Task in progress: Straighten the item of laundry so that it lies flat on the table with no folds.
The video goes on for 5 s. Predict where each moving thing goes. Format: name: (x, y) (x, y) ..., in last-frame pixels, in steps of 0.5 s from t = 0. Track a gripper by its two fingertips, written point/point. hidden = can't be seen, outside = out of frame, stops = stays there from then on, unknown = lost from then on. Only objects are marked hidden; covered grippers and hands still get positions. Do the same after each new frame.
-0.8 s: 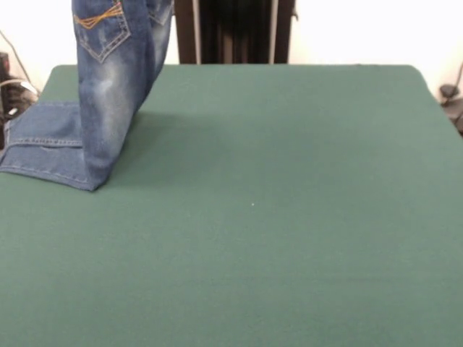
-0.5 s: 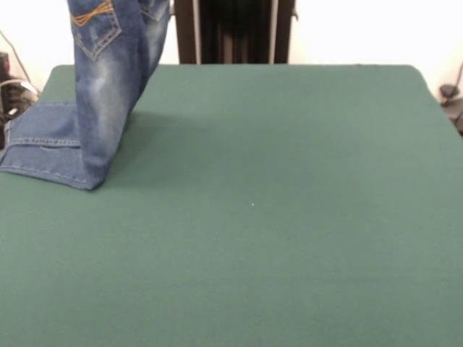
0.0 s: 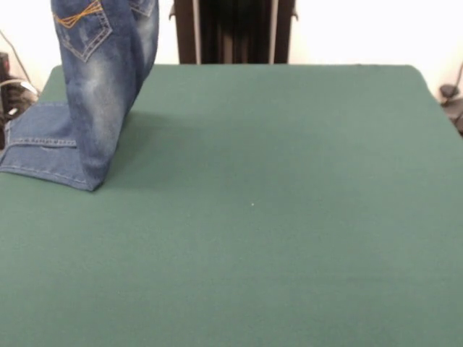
blue jeans: (98, 85) (100, 90) (111, 95) (129, 101) (150, 107) (163, 107) (179, 103) (187, 133) stops

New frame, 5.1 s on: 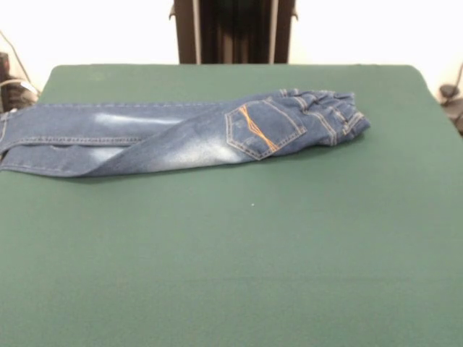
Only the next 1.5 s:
gripper: outside outside (195, 36)/(166, 29) (223, 68)/(195, 63)

